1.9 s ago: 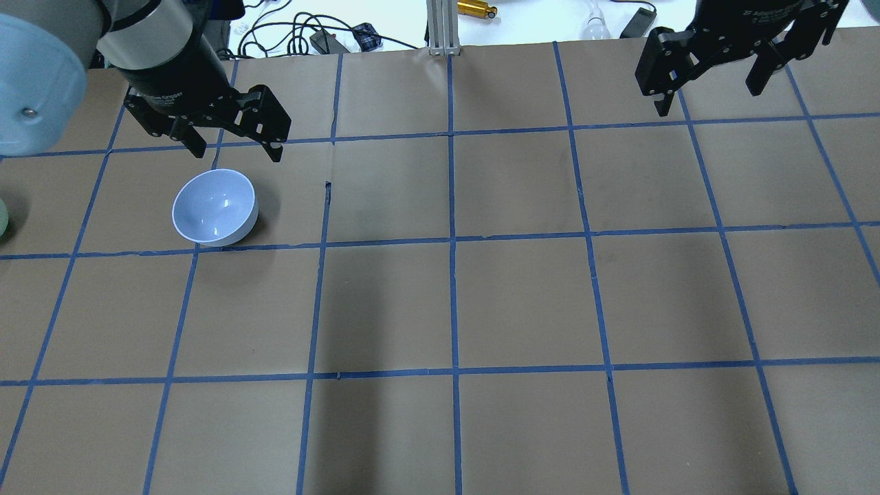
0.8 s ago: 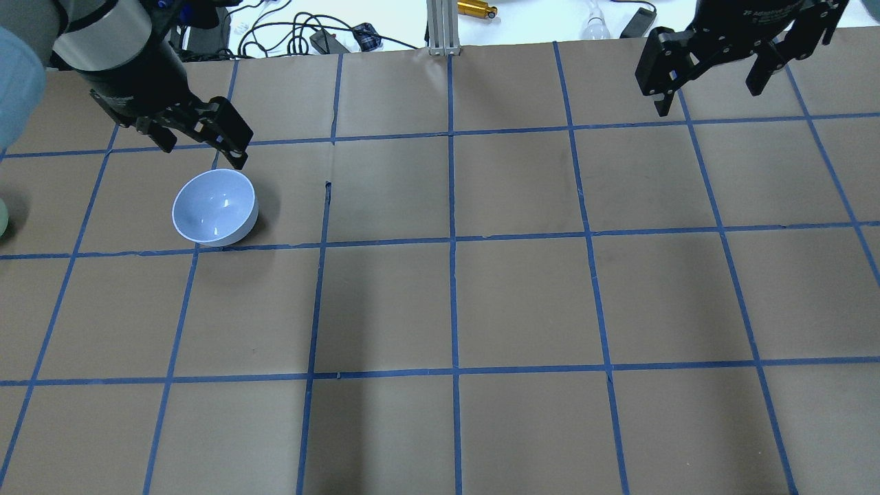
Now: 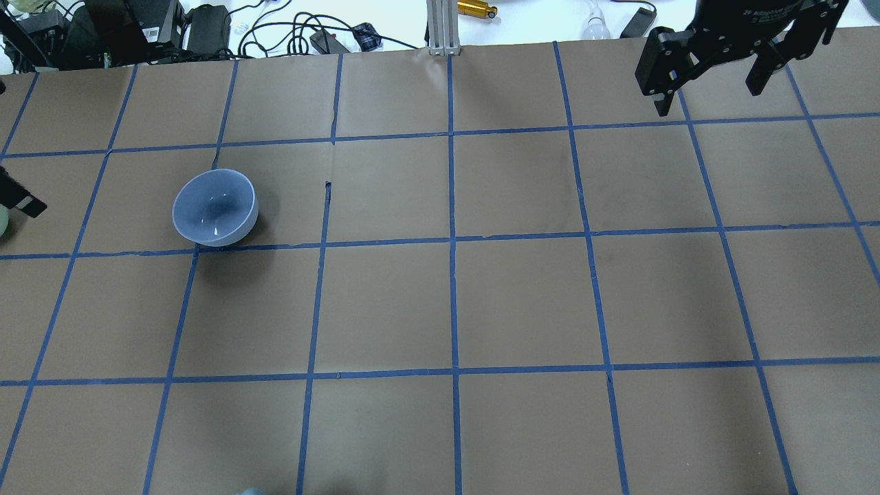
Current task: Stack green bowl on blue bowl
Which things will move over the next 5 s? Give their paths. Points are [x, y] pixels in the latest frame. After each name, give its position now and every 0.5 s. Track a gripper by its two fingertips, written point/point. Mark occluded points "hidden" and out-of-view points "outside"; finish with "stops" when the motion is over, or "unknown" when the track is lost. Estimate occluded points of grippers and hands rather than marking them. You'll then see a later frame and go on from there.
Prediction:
robot's left gripper: [3, 179]/[40, 210] outside outside outside outside outside outside outside outside outside outside

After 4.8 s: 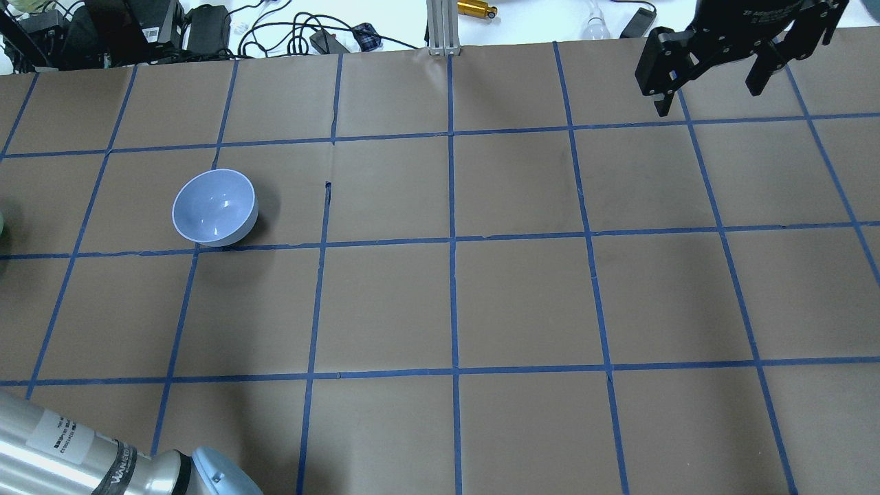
green bowl: [0, 223] [0, 220] [0, 211] [0, 200] [12, 152] [79, 157] [153, 170] [201, 181] [207, 191] [214, 201] [215, 205]
robot's left gripper: outside outside outside outside outside [76, 177]/[75, 180] [155, 219]/[154, 222] [196, 223]/[195, 226] [195, 230]/[195, 233] [197, 233]/[197, 237] [193, 204]/[191, 243]

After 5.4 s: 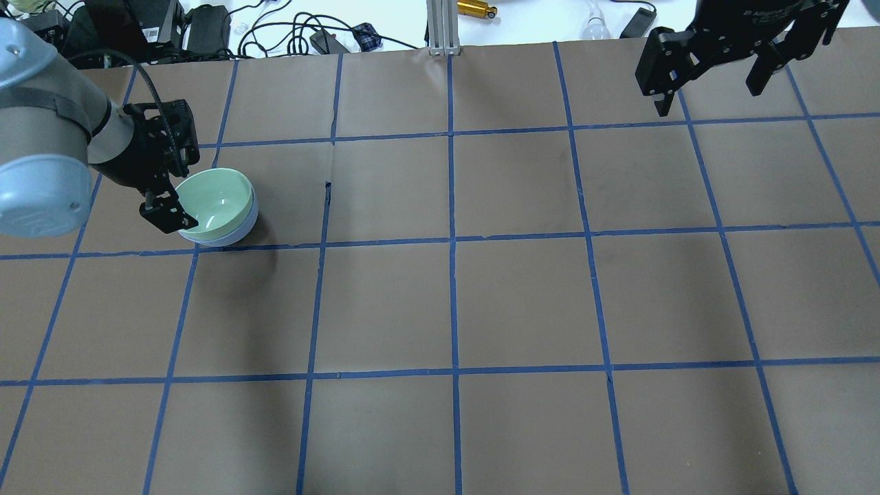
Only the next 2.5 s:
robot's left gripper: [187, 178]/[195, 227] [193, 154]/[223, 196] [211, 155]/[261, 183] [204, 170]/[269, 182] [194, 178]/[265, 186] [194, 187]/[267, 189]

